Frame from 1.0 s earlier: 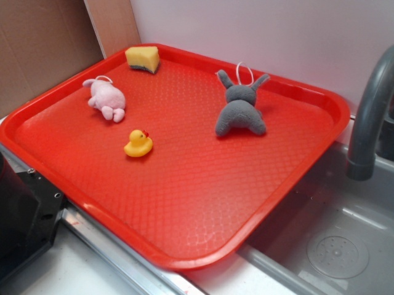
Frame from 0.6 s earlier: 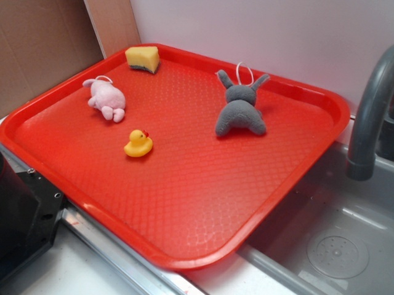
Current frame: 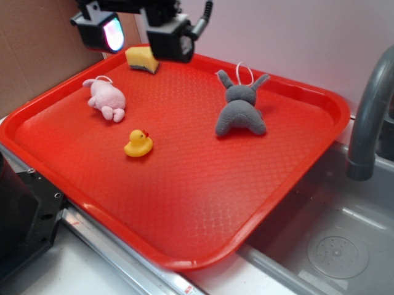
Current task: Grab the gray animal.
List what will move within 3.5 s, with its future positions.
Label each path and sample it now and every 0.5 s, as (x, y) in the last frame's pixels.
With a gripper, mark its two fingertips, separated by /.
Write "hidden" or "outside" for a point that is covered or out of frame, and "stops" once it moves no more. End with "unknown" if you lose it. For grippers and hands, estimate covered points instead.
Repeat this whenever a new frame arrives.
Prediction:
gray plush bunny: (241, 108) (241, 108) (241, 108) (241, 108) (240, 108) (237, 108) (221, 108) (178, 54)
robot's right gripper: (118, 52)/(172, 57) (167, 72)/(222, 69) (193, 76)/(244, 71) (194, 75)/(244, 69) (211, 90)/(261, 81) (221, 121)/(268, 115) (210, 124)/(245, 119) (158, 59)/(191, 63)

